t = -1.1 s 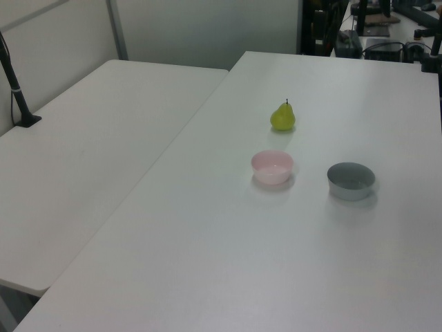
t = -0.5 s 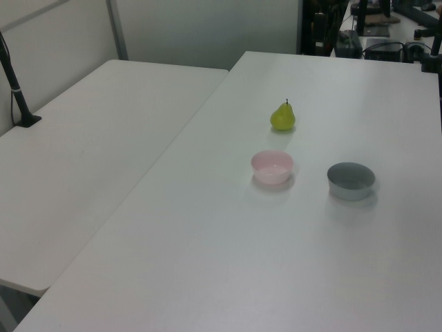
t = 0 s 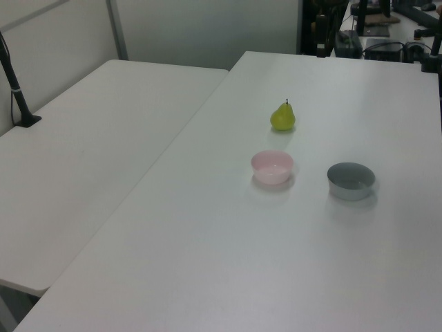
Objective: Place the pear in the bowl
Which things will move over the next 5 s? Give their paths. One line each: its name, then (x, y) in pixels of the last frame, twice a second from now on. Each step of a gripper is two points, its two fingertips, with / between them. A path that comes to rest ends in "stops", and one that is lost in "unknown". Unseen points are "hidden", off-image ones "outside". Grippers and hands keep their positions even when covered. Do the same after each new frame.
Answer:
green pear: (282, 118) (282, 118) (282, 118) (282, 118) (283, 117) (283, 116) (281, 116) (278, 119) (274, 132) (273, 153) (272, 161)
black robot gripper: (321, 57)/(327, 44) (313, 61)/(320, 48) (296, 80)/(305, 66) (286, 104)/(295, 88) (282, 119)/(291, 103) (283, 122)/(290, 108) (282, 121)/(288, 109) (280, 125)/(284, 112) (278, 139)/(279, 125) (277, 160)/(277, 145) (275, 165)/(275, 149)

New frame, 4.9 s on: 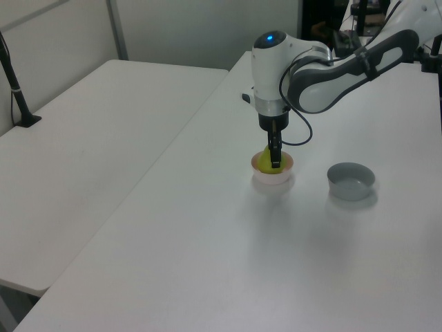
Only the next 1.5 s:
black robot gripper: (276, 167)/(275, 151) (274, 158)/(274, 140) (286, 101)/(294, 83) (321, 42)/(328, 30)

